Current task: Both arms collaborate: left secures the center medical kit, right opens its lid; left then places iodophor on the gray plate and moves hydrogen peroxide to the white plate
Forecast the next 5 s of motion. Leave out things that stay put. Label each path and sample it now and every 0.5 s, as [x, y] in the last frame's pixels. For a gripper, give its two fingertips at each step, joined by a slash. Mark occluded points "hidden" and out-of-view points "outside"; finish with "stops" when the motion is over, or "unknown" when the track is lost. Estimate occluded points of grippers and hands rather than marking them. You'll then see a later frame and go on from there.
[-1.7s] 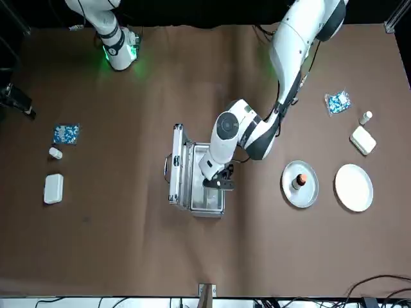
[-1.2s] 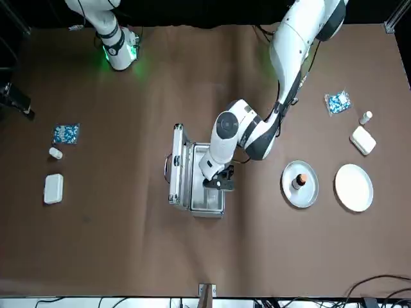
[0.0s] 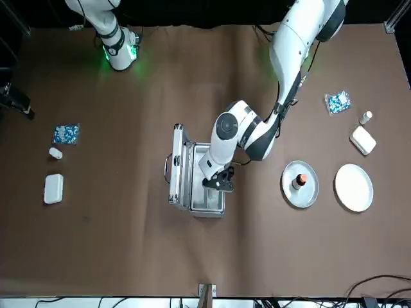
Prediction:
white bottle with green label: [212, 185] [212, 185] [212, 185] [212, 185] [216, 189] [230, 189] [254, 187] [281, 186] [329, 184] [344, 175] [347, 170]
right gripper: [207, 180]/[217, 182] [207, 180]/[217, 182] [207, 180]/[217, 182] [207, 180]/[217, 183] [211, 182]/[220, 185] [225, 179]/[233, 185] [250, 176]/[255, 184] [277, 177]/[283, 185] [328, 174]/[331, 182] [346, 167]/[347, 177] [350, 163]/[352, 174]

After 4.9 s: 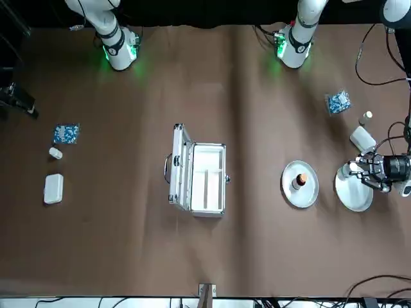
white bottle with green label: [347, 170] [349, 167] [354, 168] [360, 173] [363, 176] [362, 179] [362, 180] [362, 180] [362, 180] hidden hidden
right gripper: [350, 163]/[351, 174] [353, 160]/[354, 171] [359, 160]/[359, 171] [364, 164]/[365, 175] [365, 167]/[369, 180] [363, 170]/[370, 183] [366, 168]/[373, 185] [370, 163]/[378, 187] [357, 163]/[356, 187] [335, 164]/[323, 186] [333, 166]/[314, 186]

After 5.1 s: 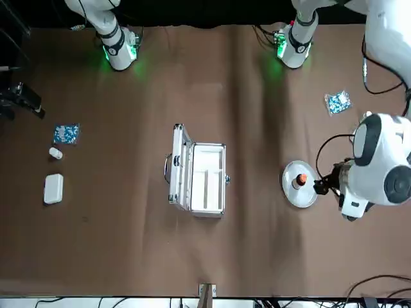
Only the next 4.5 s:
right gripper: [335, 167]/[315, 186] [351, 164]/[324, 170] [353, 151]/[323, 155] [360, 143]/[331, 148] [362, 134]/[333, 137] [363, 135]/[334, 139] [364, 136]/[335, 140] [366, 134]/[336, 138] [369, 134]/[338, 138] [371, 135]/[340, 139]

